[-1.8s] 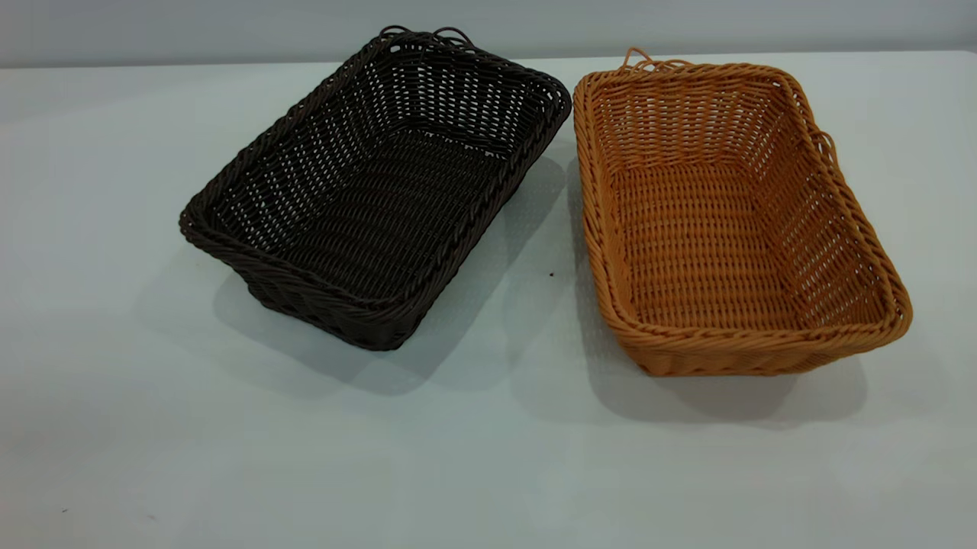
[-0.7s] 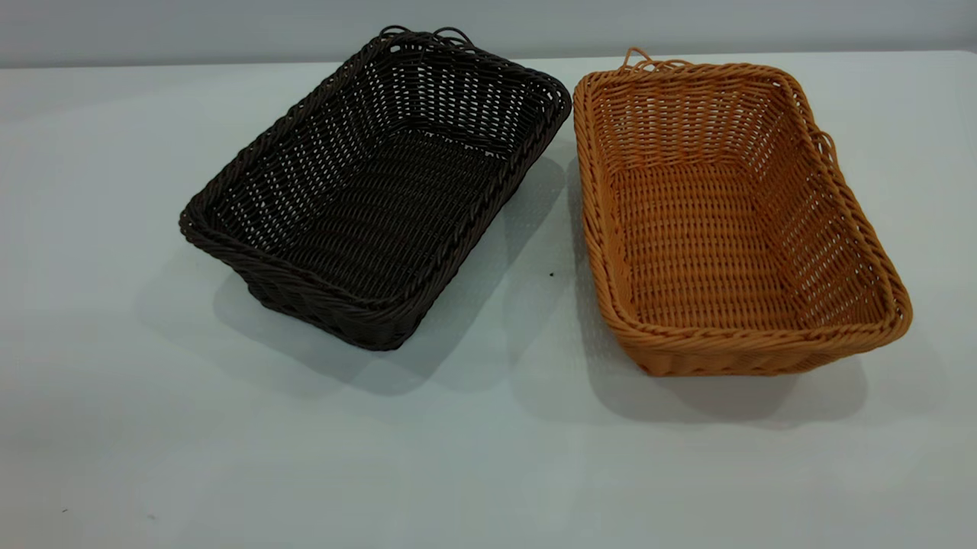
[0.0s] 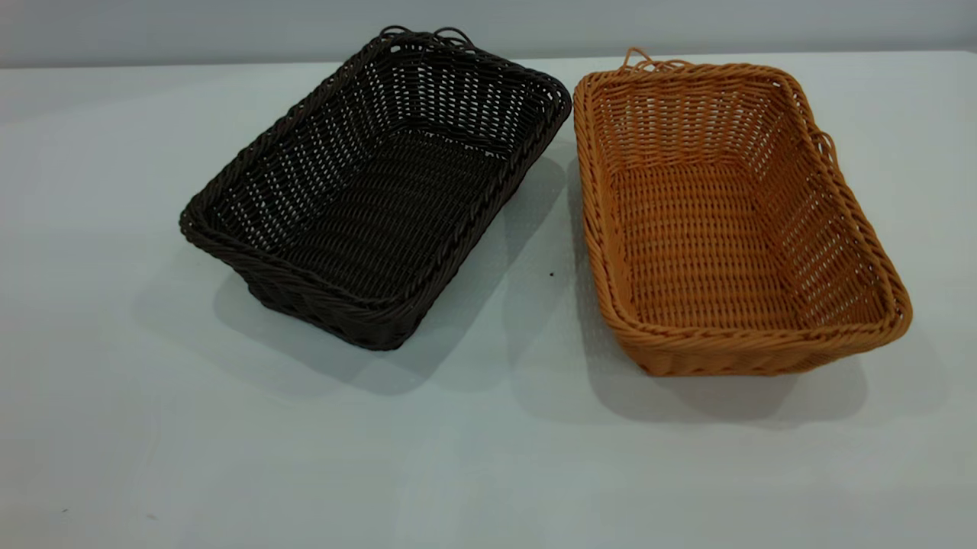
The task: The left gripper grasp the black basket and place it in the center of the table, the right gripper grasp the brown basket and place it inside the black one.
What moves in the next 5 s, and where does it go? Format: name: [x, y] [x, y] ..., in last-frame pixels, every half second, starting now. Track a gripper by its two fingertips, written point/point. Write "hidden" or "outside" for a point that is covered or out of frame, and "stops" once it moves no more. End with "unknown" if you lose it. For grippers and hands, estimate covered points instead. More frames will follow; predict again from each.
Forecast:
black wicker basket: [377, 189] [377, 189] [377, 189] [377, 189] [377, 189] [353, 142] [325, 97] [304, 71] [297, 80] [342, 133] [478, 224]
brown wicker basket: [733, 220] [733, 220] [733, 220] [733, 220] [733, 220] [738, 220] [733, 216] [720, 210] [768, 123] [856, 21] [933, 4]
robot's left gripper: outside outside outside [278, 76]/[324, 87] [306, 121]/[348, 134] [321, 121]/[327, 123] outside outside outside [354, 25]/[355, 31] [510, 114]/[510, 122]
robot's right gripper: outside outside outside outside outside [887, 158]/[956, 232] [797, 277]/[849, 353] [743, 315]/[792, 377] [805, 278]/[810, 284] [963, 37]/[966, 44] outside

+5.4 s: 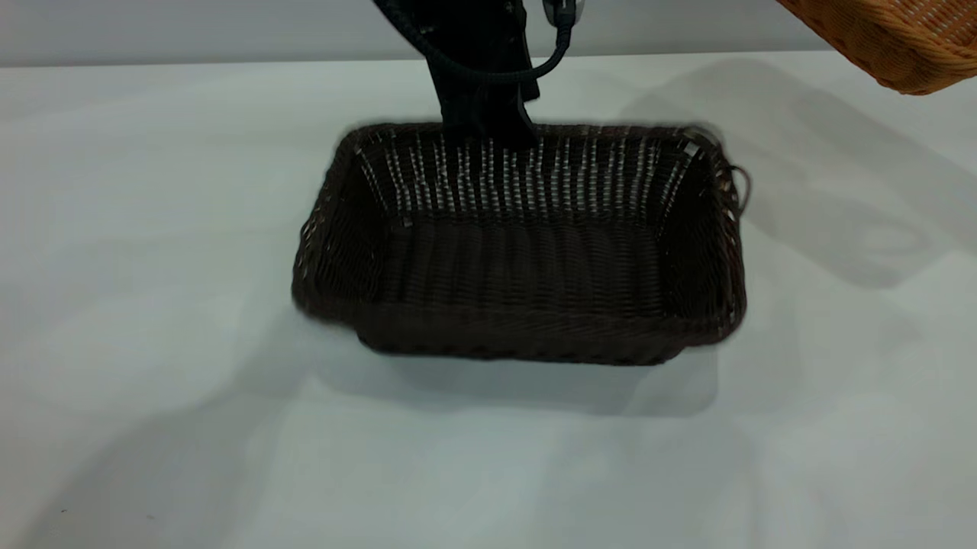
brown wicker basket: [928, 6] [829, 9] [559, 85] [518, 173] [522, 194] stops
robot's left gripper: [526, 89]/[525, 126] outside outside outside outside outside outside outside stops
robot's right gripper: outside outside [781, 77]/[787, 82] [720, 160]/[726, 162] [716, 172]/[732, 178] [738, 83]/[804, 93] outside outside stops

